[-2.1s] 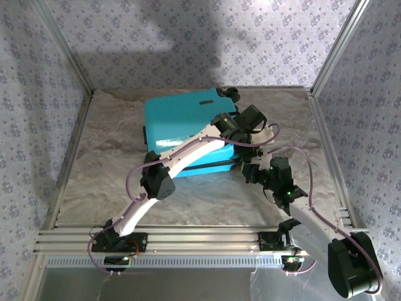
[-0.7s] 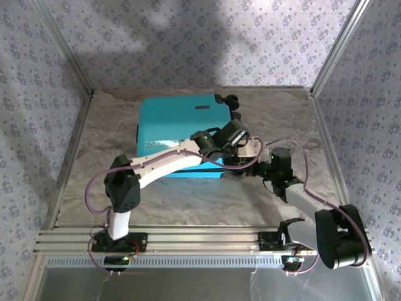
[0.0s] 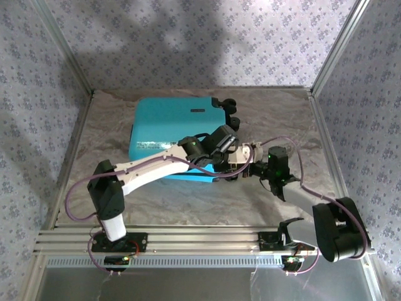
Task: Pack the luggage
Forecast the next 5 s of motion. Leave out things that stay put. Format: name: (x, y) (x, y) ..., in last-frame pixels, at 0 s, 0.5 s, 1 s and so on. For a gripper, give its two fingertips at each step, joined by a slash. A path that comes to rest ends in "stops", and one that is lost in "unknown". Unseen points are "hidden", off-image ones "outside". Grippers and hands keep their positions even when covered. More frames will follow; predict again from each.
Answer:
turquoise wheeled suitcase: (182, 137) (180, 138) (179, 139) (185, 137) (189, 137) (193, 133) (195, 128) stops
left gripper: (229, 166)/(219, 170) (227, 169)/(217, 172) (224, 168)/(214, 172) (218, 157)/(211, 163) (191, 152)/(187, 161) (161, 135)/(160, 145) (162, 123)/(162, 134) (182, 148)/(180, 161) (194, 166)/(192, 178) (200, 167)/(197, 179) (205, 167)/(201, 181)
right gripper: (239, 167)/(239, 165) (233, 150)/(233, 147) (229, 136)/(229, 134) (235, 138)/(236, 136) (239, 144)/(239, 142) (235, 152)/(237, 151) stops

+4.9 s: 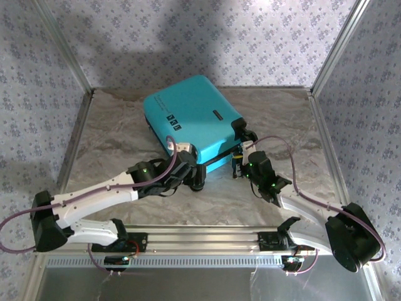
turquoise wheeled suitcase: (196, 126) (197, 126) (197, 126) (196, 127) (195, 127) (195, 127) (195, 127) (197, 126) (202, 124) (195, 120) (188, 117)
left gripper: (204, 167)/(201, 181) (201, 164)/(196, 176) (192, 159)/(189, 172) (183, 157)/(182, 170) (164, 149)/(163, 162) (169, 152)/(168, 164) (180, 158)/(178, 170) (185, 158)/(183, 170) (178, 149)/(177, 161) (167, 139)/(165, 152) (165, 139)/(161, 151)
right gripper: (233, 154)/(236, 153) (234, 155)/(236, 153) (237, 154)/(240, 153) (242, 154)/(245, 152) (245, 153)/(248, 152) (246, 153)/(248, 152) (246, 153)/(248, 152) (246, 154)/(248, 152) (248, 155)/(249, 153) (237, 139)/(239, 137) (231, 131)/(232, 129)

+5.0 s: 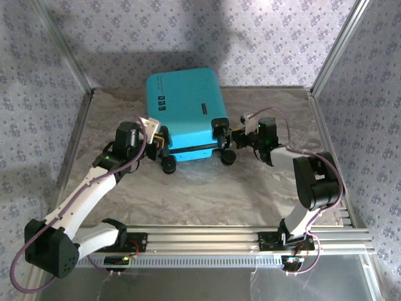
turquoise wheeled suitcase: (188, 117) (174, 119) (172, 118) (170, 118) (170, 118) (172, 118) (176, 122) (183, 129) (189, 133) (184, 129) (172, 122)
left gripper: (165, 139)/(161, 151) (175, 143)/(172, 154) (191, 148)/(187, 160) (205, 152)/(199, 164) (206, 152)/(201, 164) (204, 153)/(199, 165) (203, 158)/(197, 171) (197, 171)/(190, 182) (187, 174)/(180, 186) (180, 168)/(174, 180) (174, 159)/(170, 171)
right gripper: (231, 131)/(232, 129) (213, 139)/(214, 137) (211, 142)/(212, 140) (209, 144)/(211, 142) (210, 145)/(211, 144) (211, 144)/(213, 143) (216, 139)/(218, 137) (233, 130)/(235, 127) (245, 133)/(246, 131) (251, 137)/(253, 134) (258, 136)/(260, 132)

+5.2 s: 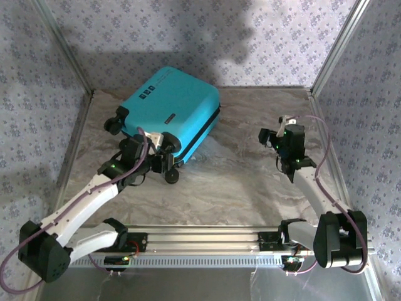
turquoise wheeled suitcase: (167, 119) (166, 119) (166, 119) (167, 120) (173, 125) (178, 128) (181, 128) (185, 129) stops
left gripper: (172, 156)/(169, 168) (163, 147)/(165, 158) (148, 141)/(151, 151) (141, 148)/(144, 158) (136, 134)/(140, 146) (142, 123)/(145, 135) (164, 116)/(164, 127) (185, 108)/(184, 119) (214, 111)/(211, 121) (248, 119)/(241, 129) (256, 126)/(249, 136)
right gripper: (260, 135)/(263, 131) (241, 115)/(242, 110) (216, 94)/(217, 89) (203, 94)/(204, 88) (211, 119)/(220, 110) (217, 141)/(230, 131) (219, 158)/(230, 151) (220, 175)/(229, 170) (221, 177)/(228, 174) (222, 168)/(227, 166) (225, 167)/(229, 165)

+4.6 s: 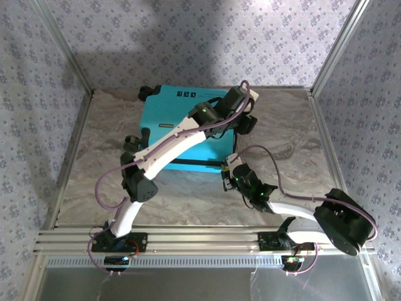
left gripper: (254, 121)/(247, 131) (257, 127)/(250, 137) (256, 127)/(250, 137) (256, 127)/(249, 137) (256, 127)/(249, 137) (241, 124)/(234, 136) (174, 129)/(172, 142) (164, 134)/(162, 148) (154, 140)/(152, 153) (155, 143)/(153, 156) (175, 142)/(172, 155)
right gripper: (222, 166)/(226, 165) (226, 167)/(229, 165) (235, 164)/(241, 162) (245, 160)/(253, 160) (254, 159)/(264, 159) (239, 169)/(249, 167) (231, 172)/(241, 167) (228, 168)/(235, 165) (224, 164)/(229, 162) (224, 162)/(227, 161) (226, 161)/(229, 160)

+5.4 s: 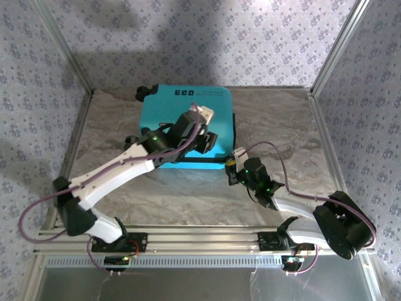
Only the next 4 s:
left gripper: (216, 136)/(209, 149) (253, 120)/(241, 132) (254, 125)/(239, 135) (249, 129)/(234, 140) (244, 132)/(230, 142) (241, 130)/(227, 141) (238, 132)/(226, 144) (232, 135)/(223, 149) (222, 148)/(214, 161)
right gripper: (226, 162)/(229, 161) (226, 163)/(229, 162) (225, 166)/(227, 164) (227, 166)/(229, 165) (227, 164)/(230, 163) (229, 159)/(231, 158) (231, 156)/(233, 154) (231, 153)/(233, 151) (230, 159)/(232, 158)

